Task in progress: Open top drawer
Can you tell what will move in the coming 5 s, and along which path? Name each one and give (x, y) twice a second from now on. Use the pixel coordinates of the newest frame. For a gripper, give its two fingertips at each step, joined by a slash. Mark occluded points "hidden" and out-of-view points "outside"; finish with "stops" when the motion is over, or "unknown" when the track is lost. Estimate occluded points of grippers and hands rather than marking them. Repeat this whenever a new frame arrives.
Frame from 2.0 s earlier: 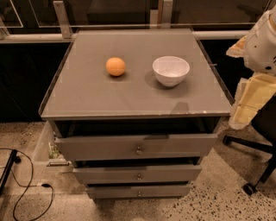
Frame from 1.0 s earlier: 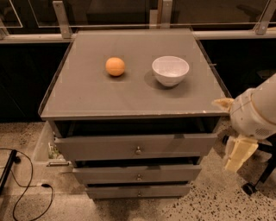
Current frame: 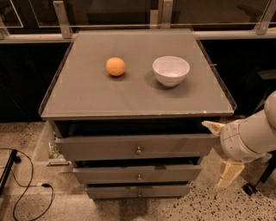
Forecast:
white robot gripper with yellow fingers: (202, 123)/(219, 186) (195, 127)/(208, 186) (185, 128)/(194, 182) (180, 127)/(188, 179) (176, 126)/(183, 176) (175, 127)/(179, 171) (174, 131)/(176, 161) (174, 135)/(175, 153) (175, 137)/(176, 156) (175, 139)/(176, 157) (175, 139)/(177, 163)

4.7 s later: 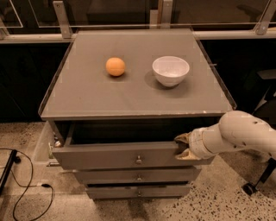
gray wooden drawer with metal knob: (136, 145) (136, 145) (136, 147) (136, 149) (135, 152) (135, 152) (135, 152) (134, 153) (134, 157) (133, 160) (134, 164)
white robot gripper with yellow fingers: (175, 139)/(176, 157) (175, 139)/(178, 165) (176, 141)/(179, 169) (179, 146)/(180, 167) (180, 151)/(181, 169) (180, 151)/(181, 170) (178, 148)/(180, 170) (185, 152)/(191, 193) (191, 162)/(194, 190) (191, 169)/(194, 186) (192, 177)/(194, 189)

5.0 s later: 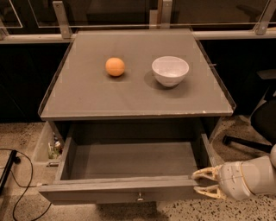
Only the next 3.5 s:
gray wooden drawer with metal knob: (134, 164) (134, 164) (134, 165) (134, 165) (134, 166) (134, 169) (133, 174) (133, 173)
white robot gripper with yellow fingers: (192, 177)/(194, 189) (192, 177)/(195, 193) (191, 177)/(198, 207) (186, 163)/(202, 219) (185, 171)/(196, 218) (184, 181)/(190, 214) (186, 189)/(189, 213) (186, 189)/(189, 212)

